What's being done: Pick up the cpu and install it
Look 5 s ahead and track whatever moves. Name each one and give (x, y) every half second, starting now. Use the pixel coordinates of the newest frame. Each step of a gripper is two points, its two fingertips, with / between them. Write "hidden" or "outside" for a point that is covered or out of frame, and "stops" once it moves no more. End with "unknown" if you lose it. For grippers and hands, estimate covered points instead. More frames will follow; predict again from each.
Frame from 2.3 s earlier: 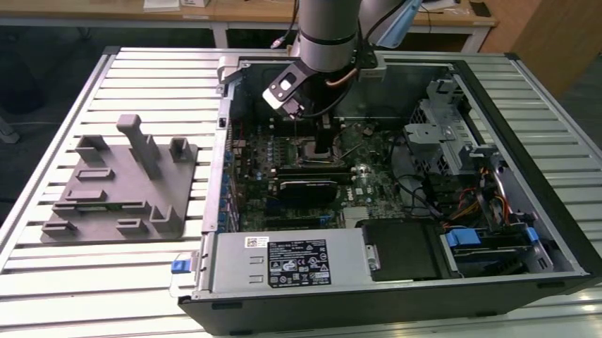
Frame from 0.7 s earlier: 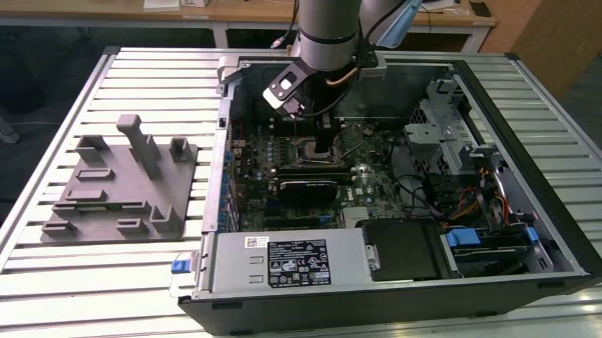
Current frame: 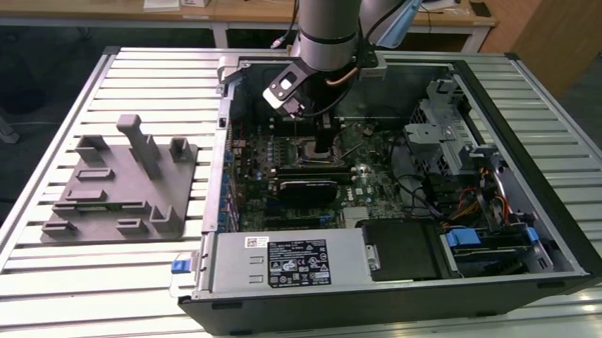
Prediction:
gripper: (320, 156)/(318, 133) (320, 155)/(318, 135) (319, 151)/(318, 141) (319, 146)/(319, 145) (319, 146)/(319, 146) (319, 146)/(319, 146) stops

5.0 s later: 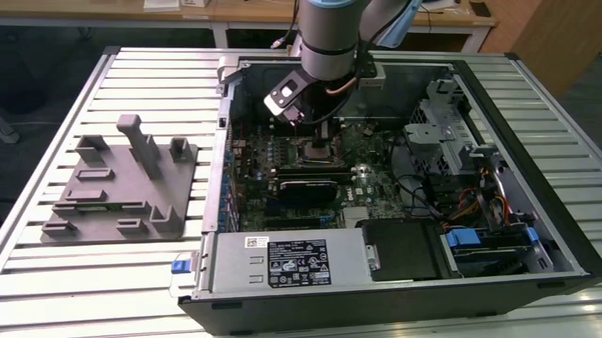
gripper: (318, 150)/(318, 150) (317, 152)/(317, 152) (317, 153)/(317, 153) (317, 154)/(317, 153) (317, 154)/(317, 154) (317, 154)/(317, 154) (317, 153)/(317, 153) (318, 149)/(318, 149) (319, 144)/(318, 144) (319, 139)/(319, 138) (320, 136)/(320, 136)

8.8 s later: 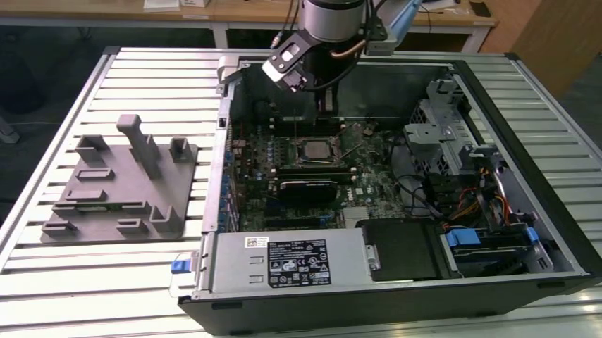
gripper: (321, 130)/(321, 130) (321, 129)/(321, 129) (321, 129)/(321, 129) (324, 129)/(324, 129) (330, 129)/(330, 129) (336, 129)/(336, 128) (342, 129)/(342, 128) (349, 128)/(349, 128) (357, 128)/(357, 128) (364, 128)/(364, 128) (370, 128)/(370, 128)

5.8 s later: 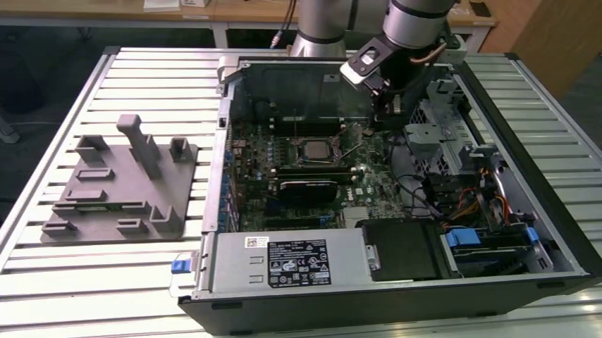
gripper: (372, 132)/(372, 132) (371, 135)/(371, 135) (370, 138)/(370, 138) (370, 139)/(370, 139) (370, 139)/(370, 139) (368, 140)/(368, 140) (363, 140)/(363, 140) (359, 141)/(359, 141) (354, 141)/(354, 141) (349, 142)/(349, 142) (343, 143)/(343, 143)

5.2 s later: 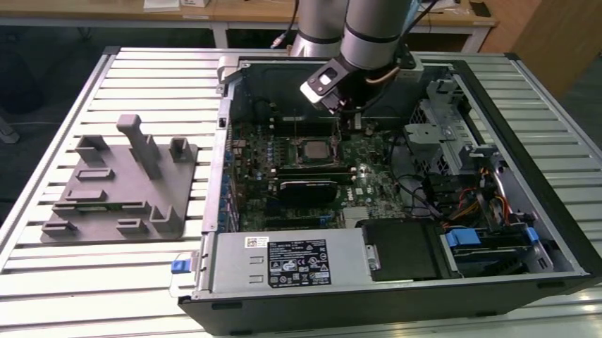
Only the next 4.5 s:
metal CPU socket retention frame: (336, 138) (333, 138) (330, 139) (325, 143) (320, 147) stops
gripper: (342, 144)/(342, 144) (338, 145)/(338, 145) (335, 146)/(335, 146) (332, 147)/(332, 147) (329, 148)/(329, 148) (325, 148)/(325, 148) stops

